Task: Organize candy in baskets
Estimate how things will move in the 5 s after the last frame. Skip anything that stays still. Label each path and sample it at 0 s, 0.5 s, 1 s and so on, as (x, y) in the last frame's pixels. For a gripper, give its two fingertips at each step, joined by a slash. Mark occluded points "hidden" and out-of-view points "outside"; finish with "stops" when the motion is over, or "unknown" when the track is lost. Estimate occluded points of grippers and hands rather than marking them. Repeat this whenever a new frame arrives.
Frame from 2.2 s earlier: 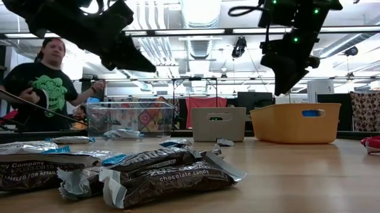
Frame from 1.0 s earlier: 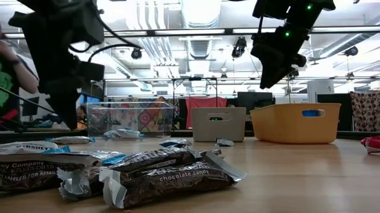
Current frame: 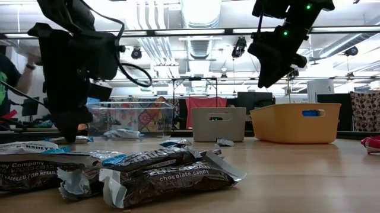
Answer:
white and blue candy bar: (69, 140) (68, 140) (68, 140) (68, 140) (71, 136) (89, 113) (107, 90) (123, 74) (128, 94) (124, 118) (113, 134)
robot's left gripper: (68, 137)/(70, 142) (67, 134)/(69, 140) (66, 134)/(67, 142) (65, 137)/(66, 145) (65, 140)/(65, 145) (64, 140)/(64, 141) (93, 111)/(93, 111) (128, 66)/(128, 66) (133, 91)/(133, 91) (134, 102)/(134, 103) (136, 94)/(138, 95)
robot's right gripper: (261, 86)/(266, 86) (260, 86)/(266, 86) (260, 85)/(266, 85) (260, 86)/(266, 85) (260, 86)/(266, 85) (261, 86)/(266, 85) (261, 86)/(266, 86) (261, 86)/(266, 86) (261, 87)/(266, 87) (253, 75)/(258, 77) (243, 47)/(247, 52)

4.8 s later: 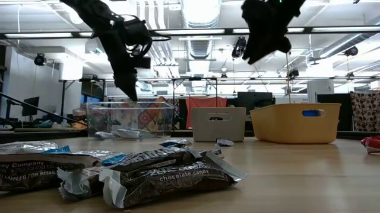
red candy bar: hidden hidden hidden hidden hidden (375, 133) (314, 102) (240, 65) (216, 63) hidden hidden
robot's left gripper: (135, 98)/(135, 101) (147, 84)/(149, 84) (162, 64)/(163, 63) (162, 64)/(163, 63) (162, 65)/(163, 64) (162, 66)/(163, 65) (153, 76)/(153, 74) (143, 75)/(142, 73) (130, 67)/(126, 64) (139, 57)/(136, 52) (136, 68)/(133, 64)
robot's right gripper: (245, 59)/(250, 62) (247, 38)/(251, 46) (364, 72)/(364, 77) outside outside outside (347, 90)/(347, 91) (237, 67)/(237, 67) (215, 63)/(215, 63) (215, 67)/(218, 68) (211, 72)/(216, 74)

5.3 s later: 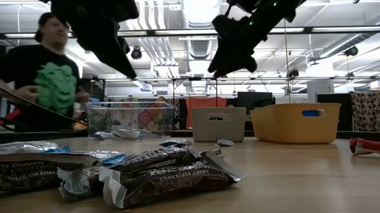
brown candy bar: (225, 143) (225, 143) (225, 143) (225, 143) (225, 142) (221, 141) (211, 140) stops
robot's left gripper: (134, 77)/(131, 73) (136, 79)/(133, 78) (115, 101)/(111, 101) (102, 104)/(97, 105) (112, 74)/(110, 74) (116, 63)/(115, 64) (116, 65)/(115, 65) (118, 63)/(117, 63) stops
robot's right gripper: (211, 71)/(216, 75) (228, 70)/(232, 75) (228, 103)/(234, 105) (219, 122)/(232, 121) (220, 142)/(235, 138) (224, 144)/(229, 143) (220, 134)/(220, 134) (217, 106)/(217, 106) (212, 128)/(220, 127) (208, 144)/(218, 142) (214, 143)/(215, 143)

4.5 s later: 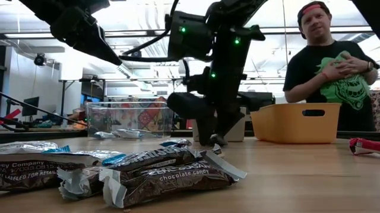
brown candy bar: (213, 141) (213, 140) (220, 90) (268, 69) (286, 97) hidden hidden hidden hidden hidden hidden
robot's left gripper: (120, 63)/(119, 63) (120, 63)/(120, 63) (120, 63)/(120, 63) (122, 60)/(122, 60) (123, 60)/(123, 58) (119, 62)/(120, 58) (87, 51)/(84, 40) (76, 48)/(72, 35) (13, 100)/outside (12, 158)/outside (12, 170)/(1, 174)
robot's right gripper: (208, 144)/(218, 142) (214, 143)/(215, 143) (214, 95)/(215, 95) (266, 74)/(267, 74) (281, 105)/(284, 104) (268, 84)/(273, 82) (262, 62)/(264, 65) (235, 37)/(236, 41) (255, 55)/(253, 60) (256, 58)/(254, 63) (261, 69)/(259, 73)

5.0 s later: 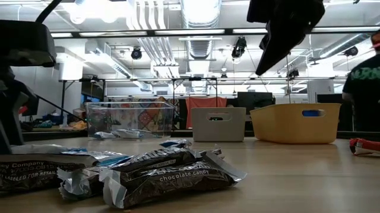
white and blue candy bar: (33, 151) (31, 133) (76, 38) (126, 45) (139, 79) (146, 95) (146, 117) (147, 133) stops
robot's left gripper: (12, 170)/(1, 174) (17, 137)/(9, 137) (74, 41)/(73, 37) (130, 48)/(130, 48) (136, 80)/(136, 80) (144, 96)/(143, 97) (143, 105)/(142, 106) (140, 103)/(137, 105) (147, 76)/(150, 74) (167, 42)/(168, 35) (169, 27)/(167, 16)
robot's right gripper: (261, 69)/(259, 73) (260, 69)/(257, 73) (264, 72)/(260, 75) (262, 74)/(258, 76) (260, 74)/(257, 76) (258, 73)/(256, 76) (259, 71)/(258, 76) (259, 71)/(259, 77) (271, 61)/(273, 71) (325, 64)/(327, 73) (372, 61)/(373, 72)

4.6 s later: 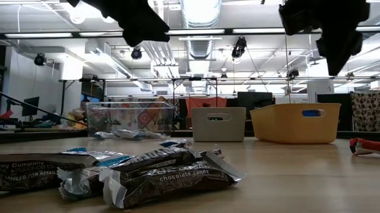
red candy bar: (368, 147) (368, 147) (368, 147) (368, 147) (367, 146) (366, 133) (312, 85) (256, 67) (220, 83) hidden hidden
robot's left gripper: (168, 39)/(168, 31) (167, 30)/(166, 19) (166, 35)/(165, 25) (165, 39)/(163, 29) (165, 39)/(163, 29) (165, 38)/(164, 28) (162, 37)/(160, 25) (154, 54)/(154, 43) (140, 62)/(137, 51) (140, 62)/(137, 51) (123, 68)/(116, 52)
robot's right gripper: (333, 62)/(334, 72) outside outside outside outside outside (340, 82)/(339, 85) (231, 63)/(232, 65) (222, 89)/(223, 89) (218, 98)/(222, 98) (219, 81)/(223, 82)

